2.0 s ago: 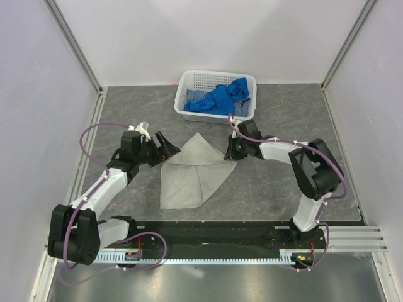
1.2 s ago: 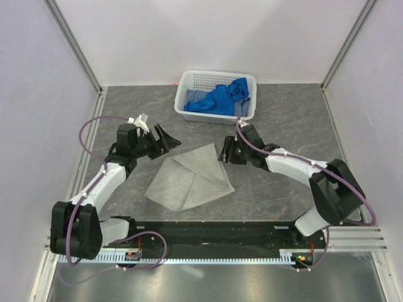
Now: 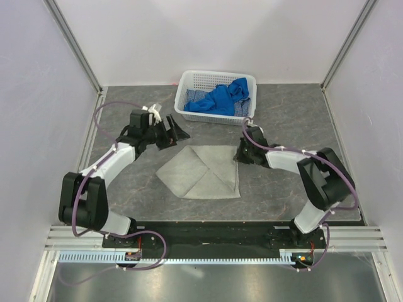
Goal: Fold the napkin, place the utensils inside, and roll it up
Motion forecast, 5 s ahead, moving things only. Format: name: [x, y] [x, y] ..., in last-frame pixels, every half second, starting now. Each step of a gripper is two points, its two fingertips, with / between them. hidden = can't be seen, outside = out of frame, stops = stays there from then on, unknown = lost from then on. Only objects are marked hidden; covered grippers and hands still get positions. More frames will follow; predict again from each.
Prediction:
grey cloth napkin: [204, 172] [209, 174] [213, 176] [213, 176] [213, 176] [212, 172] [211, 168] stops
robot's left gripper: [177, 143]/[189, 136] [181, 147]/[193, 142] [166, 179]/[179, 173] [171, 186]/[180, 182] [182, 175]/[183, 175] [184, 148]/[186, 146] [171, 133]/[184, 128] [174, 175]/[187, 171] [180, 192]/[192, 188] [184, 196]/[195, 191] [191, 195]/[197, 192]
robot's right gripper: [235, 158]/[235, 158] [239, 168]/[250, 173] [235, 143]/[249, 143] [230, 158]/[239, 156] [234, 165]/[234, 165] [235, 173]/[238, 174] [236, 171]/[247, 176] [239, 181]/[246, 183] stops

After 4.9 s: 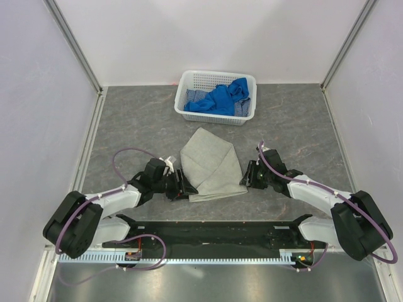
robot's left gripper: [190, 196]/[197, 192] [192, 195]/[198, 191] [192, 194]/[201, 189] [192, 194]/[199, 190] [194, 195]/[196, 194] [197, 195]/[197, 195] [193, 194]/[193, 194] [190, 194]/[190, 194] [187, 192]/[187, 192] [181, 192]/[188, 185] [164, 179]/[174, 173]
robot's right gripper: [240, 183]/[246, 184] [240, 184]/[246, 185] [239, 183]/[248, 184] [238, 180]/[248, 181] [233, 175]/[244, 174] [210, 191]/[220, 181] [195, 208]/[203, 192] [198, 201]/[205, 189] [208, 195]/[211, 190] [206, 195]/[206, 194] [203, 196]/[203, 195]

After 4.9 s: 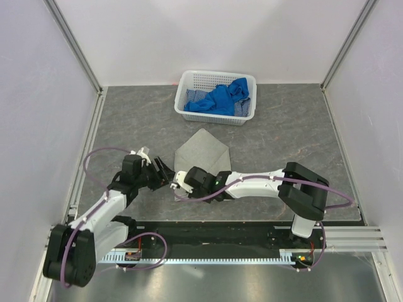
robot's left gripper: [168, 181]/[178, 175] [165, 174]/[175, 171] [178, 174]/[187, 178] [185, 179]/[195, 185] [186, 179]/[197, 186] [187, 182]/[197, 187] [190, 185]/[194, 187] [193, 186]/[193, 186] [193, 185]/[193, 185] [189, 181]/[189, 181] [188, 181]/[188, 181]
robot's right gripper: [203, 195]/[203, 194] [203, 196]/[203, 196] [206, 196]/[206, 196] [205, 195]/[205, 195] [206, 193]/[206, 193] [205, 192]/[205, 192] [206, 191]/[206, 191] [204, 188]/[206, 188] [214, 178]/[223, 173] [211, 192]/[219, 177] [216, 193]/[221, 182]

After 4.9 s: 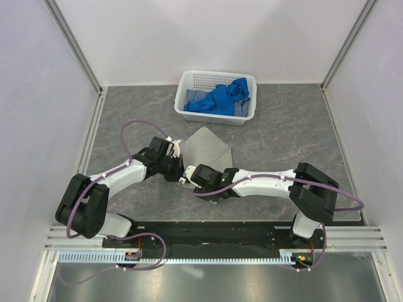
grey cloth napkin: [206, 164] [206, 165] [205, 167] [204, 169] stops
robot's left gripper: [189, 181]/[189, 181] [188, 180]/[188, 180] [175, 166]/[187, 165] [166, 167]/[179, 163] [170, 176]/[182, 171] [171, 186]/[181, 181] [180, 185]/[180, 185] [180, 184]/[180, 184] [179, 182]/[179, 182] [178, 181]/[178, 181] [174, 184]/[181, 177]
robot's right gripper: [213, 195]/[218, 181] [219, 190]/[220, 189] [215, 199]/[215, 198] [213, 200]/[213, 199] [212, 201]/[212, 201] [212, 202]/[212, 201] [212, 203]/[212, 200] [207, 201]/[210, 186] [193, 199]/[198, 182] [191, 203]/[194, 192] [194, 198]/[194, 198]

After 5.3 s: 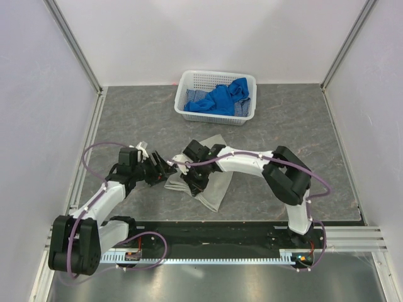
robot's left gripper: [167, 177]/[176, 170] [163, 181]/[172, 175] [179, 198]/[187, 193] [188, 190]/[194, 184] [182, 182]/[189, 176] [177, 179]/[186, 175] [171, 179]/[182, 175] [172, 177]/[184, 174] [167, 181]/[182, 178] [168, 185]/[180, 183] [171, 182]/[180, 181]

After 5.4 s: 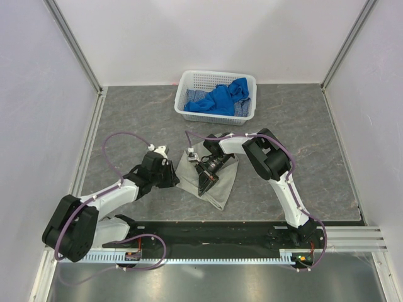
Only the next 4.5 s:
robot's right gripper: [200, 195]/[200, 195] [200, 186]/[207, 182] [213, 199]/[222, 185] [217, 194]/[219, 190] [211, 208]/[212, 206] [209, 212]/[212, 205] [203, 204]/[207, 192] [206, 217]/[208, 211] [212, 205]/[215, 201] [217, 202]/[220, 199]

